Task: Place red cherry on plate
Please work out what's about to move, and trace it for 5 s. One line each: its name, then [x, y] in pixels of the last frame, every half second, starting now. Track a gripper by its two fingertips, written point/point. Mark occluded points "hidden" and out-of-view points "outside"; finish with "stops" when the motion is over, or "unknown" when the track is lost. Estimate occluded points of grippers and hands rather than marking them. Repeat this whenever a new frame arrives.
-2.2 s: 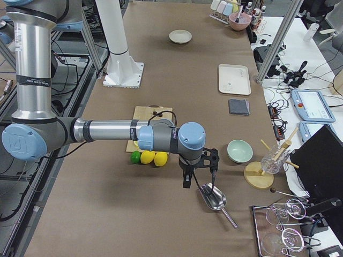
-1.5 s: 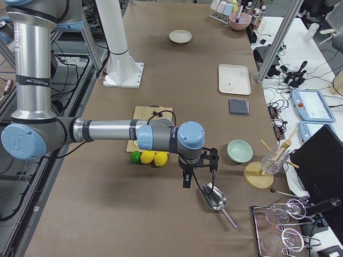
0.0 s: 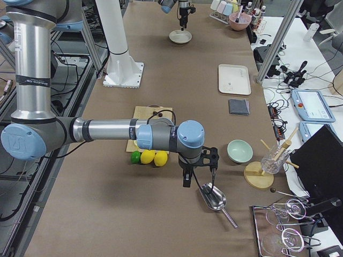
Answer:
round cream plate: [181, 36] [181, 36] [182, 36] [184, 36] [192, 34] [199, 41] [191, 55] [184, 70] [182, 75] stops
left gripper: [186, 187]/[187, 184] [187, 187]/[188, 184] [187, 187]/[188, 184] [187, 187]/[188, 184] [186, 187]/[187, 184] [185, 188]/[186, 185] [186, 187]/[187, 184] [187, 186]/[188, 183] [189, 182]/[189, 179] [189, 163]/[190, 160] [189, 136]/[190, 133]
right gripper: [182, 31]/[184, 28] [183, 33]/[184, 31] [185, 32]/[186, 30] [187, 31]/[188, 29] [193, 30]/[194, 29] [199, 36]/[199, 35] [191, 50]/[191, 48] [183, 63]/[183, 62] [181, 67]/[181, 65] [188, 61]/[187, 59] [197, 51]/[197, 49]

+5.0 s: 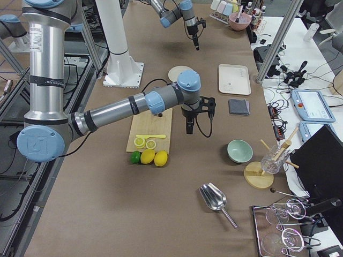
dark red cherry pair: [158, 114] [158, 114] [158, 114] [158, 114] [158, 114] [158, 114] [158, 114] [161, 112] [171, 100] [183, 79] [181, 75]
left gripper: [189, 134]/[190, 131] [179, 122]/[180, 120] [167, 116]/[168, 114] [157, 112]/[158, 110] [156, 114]/[157, 112] [154, 116]/[156, 113] [154, 116]/[155, 114] [158, 113]/[159, 112] [168, 101]/[168, 100] [179, 80]/[180, 78] [178, 76]/[178, 74]
right gripper: [198, 50]/[197, 48] [203, 43]/[202, 41] stops

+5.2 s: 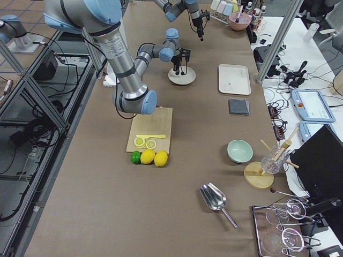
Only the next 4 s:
left gripper: [177, 74]/[177, 73] [179, 73]/[179, 71] [181, 71]/[181, 69] [189, 96]/[190, 95] [199, 131]/[202, 130] [204, 155]/[207, 154] [203, 171]/[206, 169] [203, 186]/[205, 184] [203, 195]/[204, 192]

